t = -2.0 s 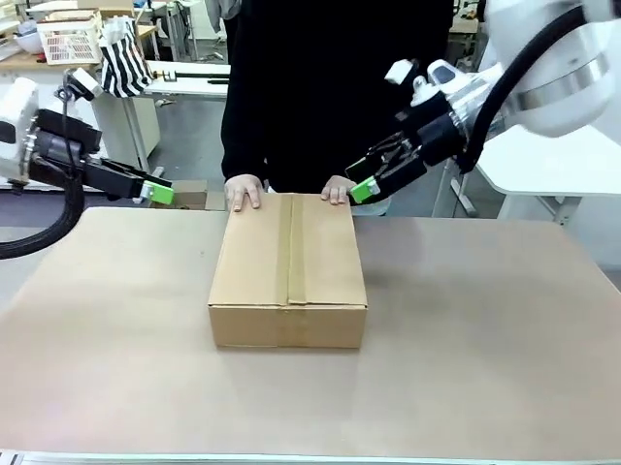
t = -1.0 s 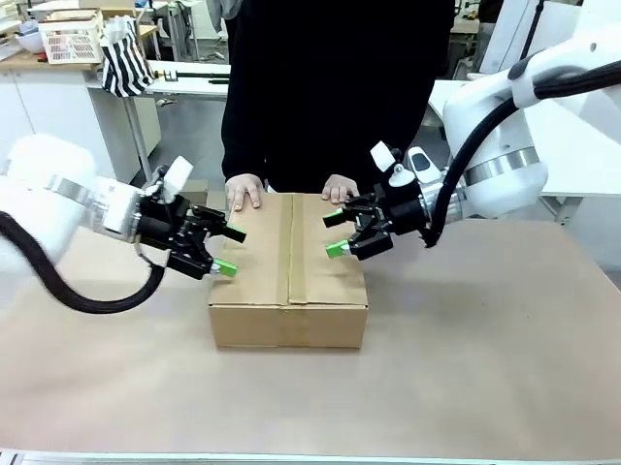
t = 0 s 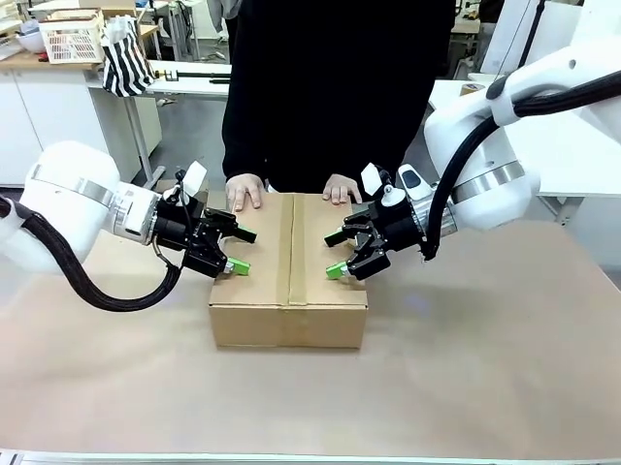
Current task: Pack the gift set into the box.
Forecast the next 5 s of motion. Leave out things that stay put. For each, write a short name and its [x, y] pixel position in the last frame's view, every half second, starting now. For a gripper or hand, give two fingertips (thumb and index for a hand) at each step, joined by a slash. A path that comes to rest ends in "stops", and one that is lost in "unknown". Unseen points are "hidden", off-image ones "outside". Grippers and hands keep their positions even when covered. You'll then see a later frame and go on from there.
brown packing tape roll: [473, 92] [473, 92] [473, 92] [473, 92] [476, 83] [483, 67] [457, 68] [383, 94] [322, 117] [310, 127] [301, 145]
hand on the left: [264, 193]/[258, 206] [264, 193]/[258, 207] outside outside outside outside outside outside [327, 97]/[326, 95] [317, 111]/[322, 116] [302, 177]/[307, 186]
hand on the right: [328, 190]/[325, 199] [328, 190]/[325, 199] [380, 153]/[377, 161] [431, 116]/[429, 124] [459, 89]/[458, 98] [469, 69]/[473, 79] [449, 64]/[454, 75] [383, 81]/[385, 92] [326, 96]/[328, 109] [306, 98]/[318, 120] [299, 125]/[294, 130]

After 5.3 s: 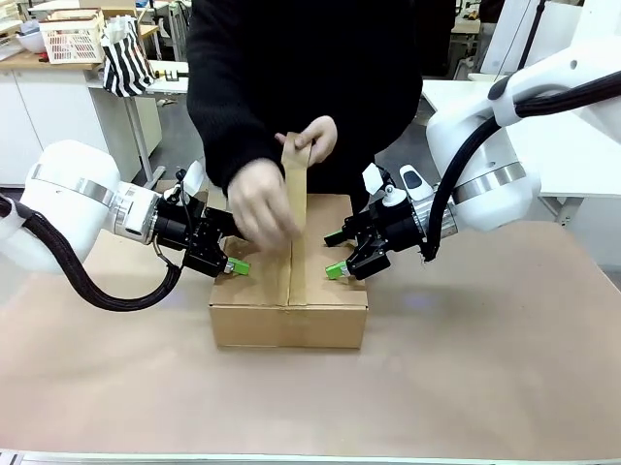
brown packing tape roll: [296, 157] [296, 171] [295, 185] [296, 190] [295, 191] [295, 184] [294, 177] [294, 169] [295, 170] [329, 165] [333, 170]
hand on the left: [291, 225]/[296, 235] [295, 278]/[297, 288] [299, 331]/[298, 340] [301, 340]/[296, 351] [295, 345]/[287, 371] [294, 298]/[290, 322] [295, 236]/[296, 254] [296, 174]/[302, 186] [284, 184]/[296, 178] [285, 189]/[296, 190] [285, 192]/[296, 193]
hand on the right: [297, 144]/[277, 136] [295, 165]/[281, 156] [293, 185]/[284, 176] [293, 191]/[286, 182] [291, 189]/[286, 181] [291, 182]/[290, 180] [293, 174]/[294, 177] [294, 166]/[299, 175] [290, 169]/[300, 174] [310, 149]/[331, 165] [312, 161]/[312, 180]

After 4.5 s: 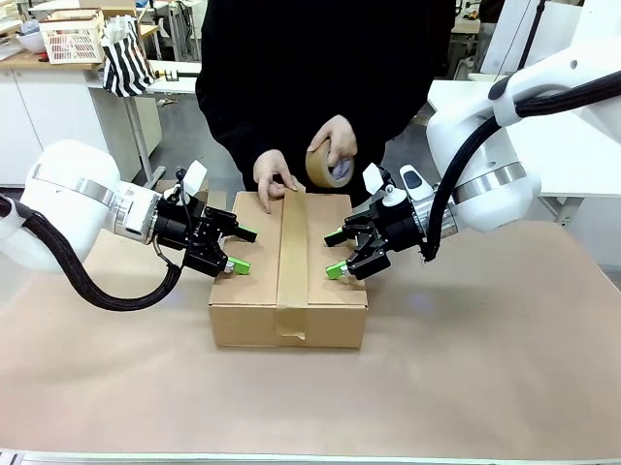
brown packing tape roll: [329, 165] [333, 170] [337, 173] [339, 173] [340, 173] [340, 172] [340, 172] [343, 175] [343, 175] [343, 172] hidden
hand on the left: [285, 189]/[296, 190] [285, 192]/[296, 193] [285, 194]/[296, 195] [293, 193]/[305, 205] [295, 193]/[308, 207] [289, 191]/[299, 203] [289, 202]/[293, 215] [312, 247]/[306, 270] [307, 219]/[301, 239] [290, 190]/[299, 199] outside
hand on the right: [310, 149]/[331, 165] [312, 161]/[312, 180] [314, 171]/[299, 195] [318, 173]/[302, 197] [318, 173]/[302, 198] [318, 173]/[302, 197] [319, 173]/[302, 195] [322, 175]/[305, 195] [323, 175]/[306, 195] [327, 169]/[312, 186] outside

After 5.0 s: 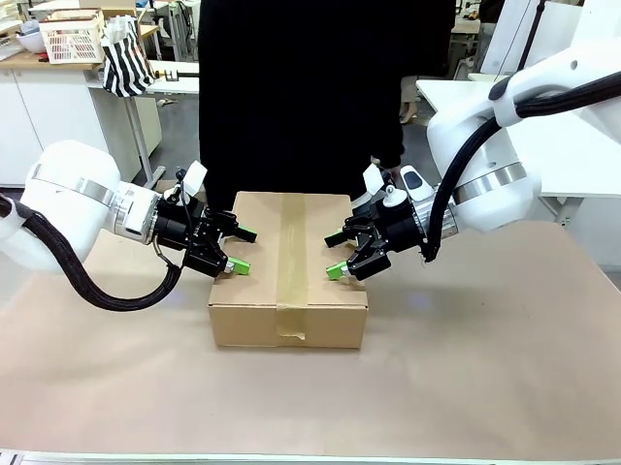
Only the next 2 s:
robot's left gripper: [250, 271]/[257, 239] [250, 271]/[257, 239] [250, 271]/[257, 239] [250, 255]/[259, 230] [205, 178]/[217, 190]
robot's right gripper: [326, 245]/[327, 273] [326, 245]/[327, 273] [326, 245]/[327, 273] [327, 244]/[328, 262] [404, 203]/[405, 185]

